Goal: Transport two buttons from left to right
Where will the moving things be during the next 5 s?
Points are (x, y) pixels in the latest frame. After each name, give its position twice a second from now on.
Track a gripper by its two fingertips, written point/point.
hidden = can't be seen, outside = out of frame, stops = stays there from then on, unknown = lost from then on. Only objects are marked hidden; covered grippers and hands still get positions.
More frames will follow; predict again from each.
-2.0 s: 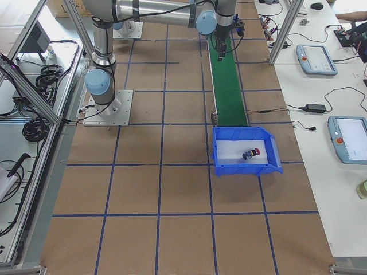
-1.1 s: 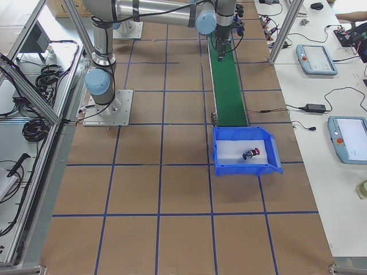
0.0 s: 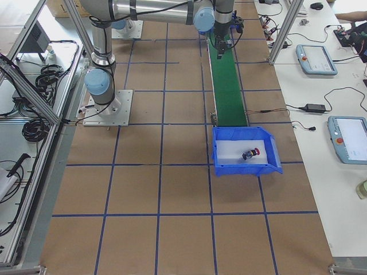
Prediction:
yellow-capped push button: (225, 44) (225, 46) (226, 47) (226, 49) (227, 50) (227, 52) (227, 53) (227, 55) (228, 56) (228, 58) (229, 61)
robot's right gripper: (216, 48)/(219, 59) (214, 43)/(216, 53) (213, 40)/(215, 50) (212, 40)/(215, 50) (213, 40)/(216, 50) (217, 43)/(220, 54) (227, 46)/(230, 57) (231, 46)/(234, 55) (230, 48)/(233, 57) (231, 51)/(234, 60) (233, 54)/(235, 63)

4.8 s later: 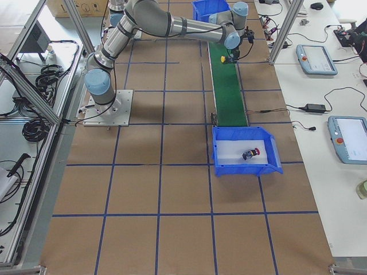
yellow-capped push button: (228, 59) (231, 66) (234, 73) (236, 80) (238, 101) (239, 123) (239, 138) (239, 146) (239, 152) stops
robot's right gripper: (232, 53)/(234, 63) (234, 57)/(235, 63) (236, 62)/(238, 66) (242, 75)/(244, 80) (244, 100)/(248, 105) (244, 119)/(248, 125) (243, 135)/(247, 141) (242, 143)/(246, 148) (244, 145)/(248, 151) (246, 145)/(250, 151) (246, 143)/(250, 149)

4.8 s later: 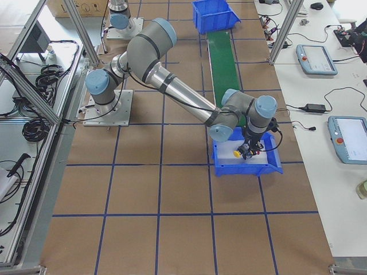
yellow-capped push button: (241, 151) (242, 150) (241, 150) (238, 152) (235, 154) stops
robot's right gripper: (246, 144)/(250, 149) (246, 143)/(250, 148) (247, 142)/(251, 148) (245, 144)/(249, 150) (244, 146)/(247, 150) (242, 146)/(245, 150) (241, 135)/(251, 149) (243, 126)/(253, 141) (246, 98)/(258, 111) (243, 60)/(249, 72) (224, 41)/(229, 52)

